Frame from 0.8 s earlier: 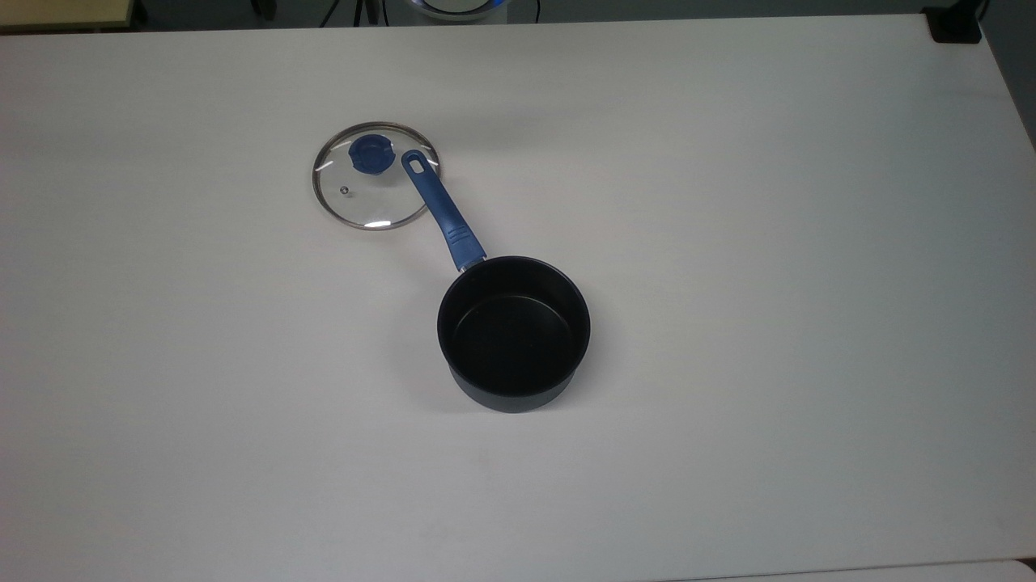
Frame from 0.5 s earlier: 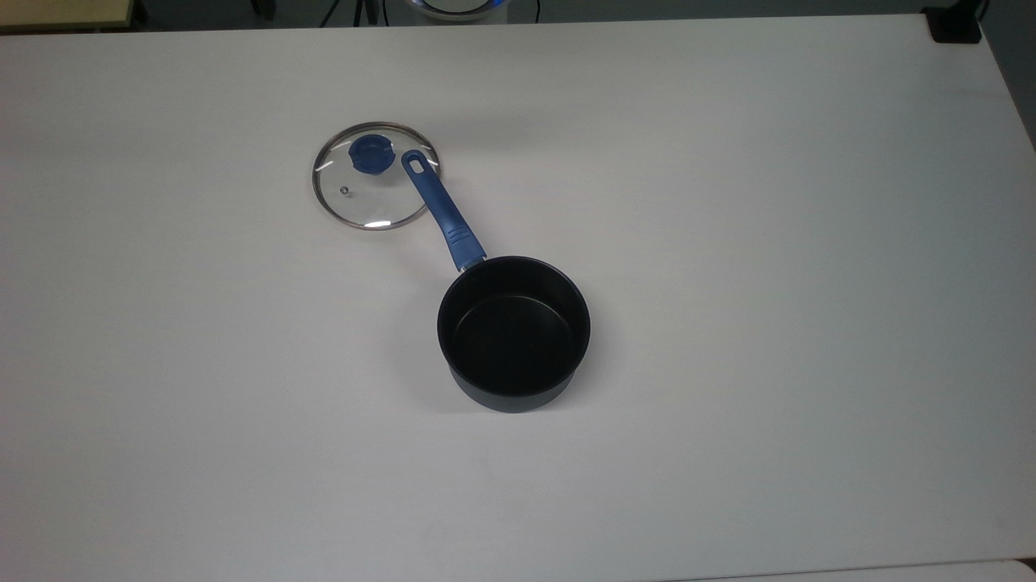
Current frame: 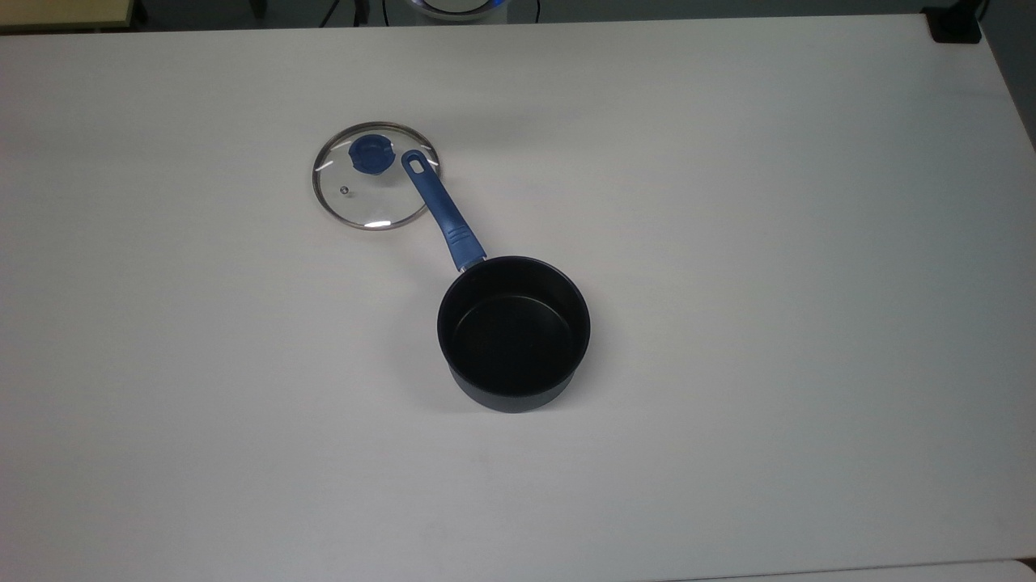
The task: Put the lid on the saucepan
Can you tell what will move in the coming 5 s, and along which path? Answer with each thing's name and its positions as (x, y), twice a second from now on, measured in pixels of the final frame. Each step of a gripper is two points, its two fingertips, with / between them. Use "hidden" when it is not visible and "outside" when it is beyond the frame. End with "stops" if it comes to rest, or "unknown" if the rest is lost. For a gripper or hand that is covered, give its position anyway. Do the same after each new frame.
glass lid with blue knob: (376, 175) (376, 175) (376, 175) (376, 175) (379, 175) (377, 163) (354, 121) (336, 93) (409, 201) (472, 288) (511, 321)
robot gripper: outside outside (277, 103)/(356, 87) (308, 140)/(382, 123) (341, 162)/(397, 146) (354, 158)/(400, 145) (326, 113)/(380, 102) (301, 78)/(363, 73) (377, 179)/(437, 187) (442, 269)/(497, 282) (481, 299)/(533, 319)

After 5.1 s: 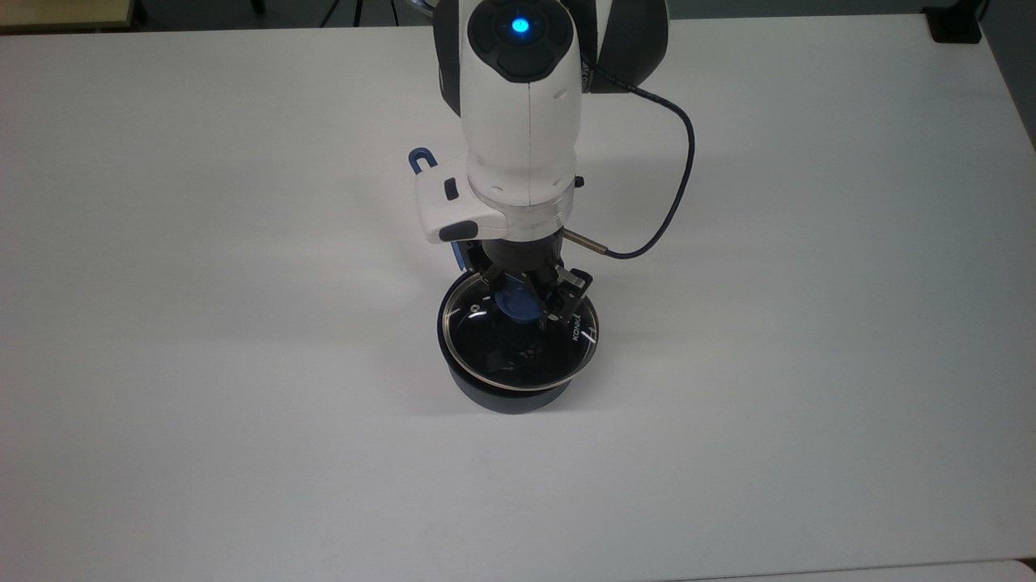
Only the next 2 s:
robot gripper: (490, 302)/(542, 325) (486, 298)/(564, 334) (462, 251)/(541, 289) (382, 115)/(468, 154) (329, 18)/(426, 48)

